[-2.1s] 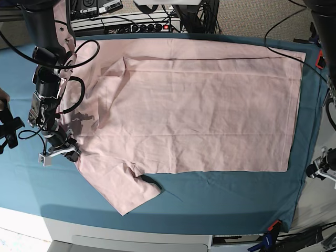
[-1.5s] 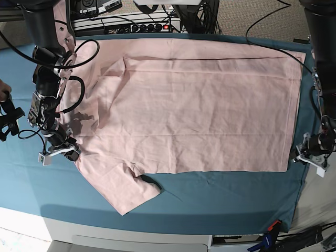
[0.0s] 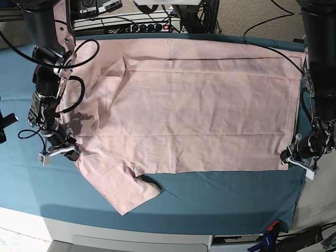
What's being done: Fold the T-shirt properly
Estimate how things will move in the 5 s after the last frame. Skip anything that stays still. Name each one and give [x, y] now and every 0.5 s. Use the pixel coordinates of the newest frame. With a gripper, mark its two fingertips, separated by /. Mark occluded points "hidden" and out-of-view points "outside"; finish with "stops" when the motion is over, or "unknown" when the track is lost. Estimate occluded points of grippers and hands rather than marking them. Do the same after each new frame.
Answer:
pink T-shirt: [172, 111] [172, 111] [172, 111] [171, 111] [170, 110] [167, 105] [165, 97] [164, 91] [163, 88] stops
robot's left gripper: [284, 164]/[284, 164] [284, 164]/[284, 164] [284, 164]/[284, 164] [278, 165]/[277, 166] [285, 170]/[284, 170] [290, 158]/[290, 158] [293, 149]/[293, 149] [292, 125]/[292, 125] [295, 123]/[294, 124] [295, 123]/[294, 124] [294, 112]/[294, 113]
robot's right gripper: [78, 155]/[77, 154] [78, 154]/[77, 154] [78, 154]/[77, 154] [80, 158]/[79, 157] [64, 155]/[63, 155] [68, 143]/[67, 143] [52, 140]/[52, 140] [58, 117]/[57, 117] [61, 102]/[60, 102] [62, 95]/[62, 95] [62, 93]/[62, 93]

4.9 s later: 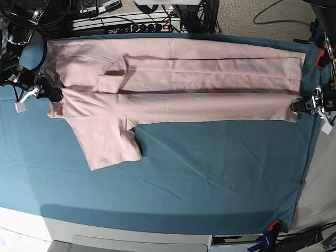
robot's left gripper: [294, 113]/[294, 113] [293, 112]/[293, 113] [293, 112]/[293, 113] [293, 112]/[293, 113] [295, 114]/[292, 116] [314, 122]/[310, 124] [313, 128]/[310, 129] [314, 127]/[310, 129] [313, 127]/[310, 129] [310, 127]/[306, 129] [309, 127]/[306, 129]
robot's right gripper: [62, 93]/[62, 93] [69, 93]/[69, 92] [71, 82]/[71, 82] [64, 81]/[63, 81] [64, 84]/[60, 83] [35, 126]/[30, 124] [57, 161]/[50, 157] [93, 155]/[87, 149] [83, 154]/[77, 149] [92, 150]/[87, 145] [94, 150]/[94, 150]

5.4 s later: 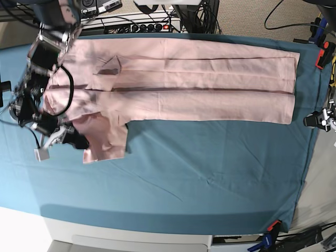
robot's right gripper: [88, 141]/[87, 141] [99, 83]/[98, 83] [105, 57]/[105, 57] [108, 53]/[104, 56] [110, 60]/[104, 64] [91, 83]/[90, 83] [57, 80]/[57, 80] [83, 82]/[83, 82] [105, 83]/[105, 83] [96, 81]/[96, 81] [81, 81]/[81, 81]

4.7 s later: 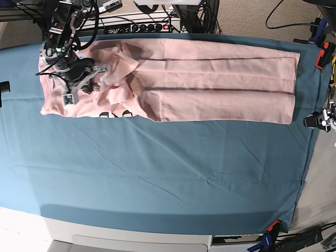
robot's right gripper: [86, 81]/[86, 81] [74, 79]/[74, 79] [71, 79]/[71, 78] [67, 89]/[67, 89] [79, 90]/[79, 90] [93, 90]/[92, 90] [155, 59]/[155, 59] [93, 96]/[92, 97] [98, 87]/[98, 87] [97, 86]/[96, 86] [101, 85]/[100, 85]

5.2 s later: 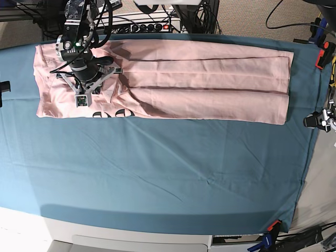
robot's left gripper: [310, 128]/[306, 130] [310, 128]/[306, 130] [310, 128]/[306, 130] [310, 128]/[306, 130] [310, 126]/[305, 129] [307, 101]/[302, 105] [293, 93]/[286, 91] [284, 92]/[278, 90] [281, 102]/[275, 104] [279, 99]/[275, 101] [275, 97]/[274, 98]
robot's right gripper: [97, 86]/[97, 86] [103, 78]/[103, 78] [109, 78]/[109, 79] [132, 68]/[132, 69] [157, 63]/[157, 63] [113, 92]/[102, 96] [107, 95]/[96, 98] [107, 95]/[96, 98] [107, 95]/[96, 98] [101, 94]/[90, 97] [82, 94]/[71, 94]

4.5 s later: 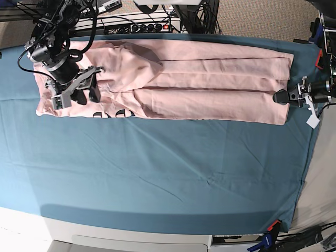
pink T-shirt: [160, 81] [160, 81] [156, 80] [148, 79] [136, 80] [126, 80] [123, 80] [121, 80] [119, 80] [117, 80] [114, 79]
robot's left gripper: [279, 99]/[275, 101] [275, 97]/[274, 97] [249, 101]/[248, 100] [217, 94]/[216, 93] [184, 110]/[184, 109] [163, 111]/[162, 110] [147, 104]/[147, 103] [140, 105]/[140, 104] [136, 105]/[135, 104] [130, 105]/[129, 104] [109, 92]/[106, 86]
robot's right gripper: [100, 94]/[88, 97] [80, 94]/[69, 93] [72, 93]/[60, 92] [27, 84]/[17, 80] [35, 76]/[26, 72] stops

